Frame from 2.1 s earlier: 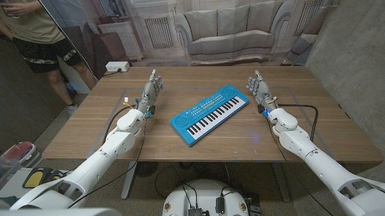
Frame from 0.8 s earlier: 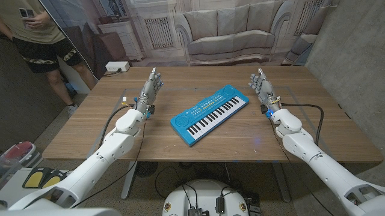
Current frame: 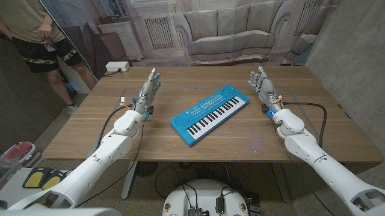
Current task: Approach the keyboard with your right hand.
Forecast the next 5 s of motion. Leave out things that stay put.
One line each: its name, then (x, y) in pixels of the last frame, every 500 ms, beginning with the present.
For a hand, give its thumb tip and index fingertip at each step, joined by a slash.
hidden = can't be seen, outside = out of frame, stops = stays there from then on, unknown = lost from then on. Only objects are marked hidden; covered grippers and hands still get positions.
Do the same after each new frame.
right robot hand: (260, 67)/(251, 73) (259, 65)/(250, 70) (256, 62)/(248, 67) (254, 59)/(246, 64) (251, 58)/(243, 61) (249, 57)/(241, 59) (247, 57)/(239, 59) (244, 56)/(237, 58) (241, 56)/(234, 56) (236, 56)/(231, 55) (232, 57)/(228, 55)

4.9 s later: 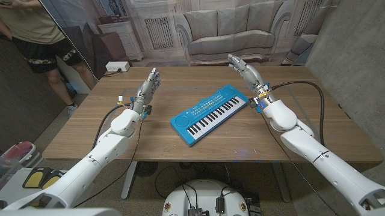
right robot hand: (233, 56)/(229, 55) (229, 58)/(227, 55) (226, 61)/(224, 55) (223, 63)/(222, 56) (220, 65)/(220, 57) (218, 68)/(218, 59) (215, 70)/(217, 60) (213, 73)/(216, 61) (211, 75)/(215, 62) (209, 78)/(213, 64) (208, 79)/(212, 65)

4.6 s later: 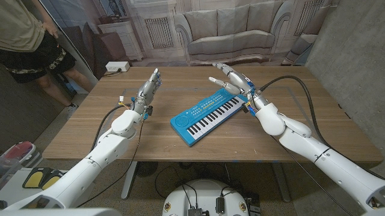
right robot hand: (209, 78)/(212, 64) (208, 79)/(212, 65) (207, 81)/(211, 65) (206, 83)/(210, 67) (204, 85)/(209, 70) (203, 88)/(207, 73) (203, 91)/(207, 76) (203, 94)/(206, 79) (202, 96)/(206, 82) (202, 98)/(206, 84) (202, 101)/(205, 87)

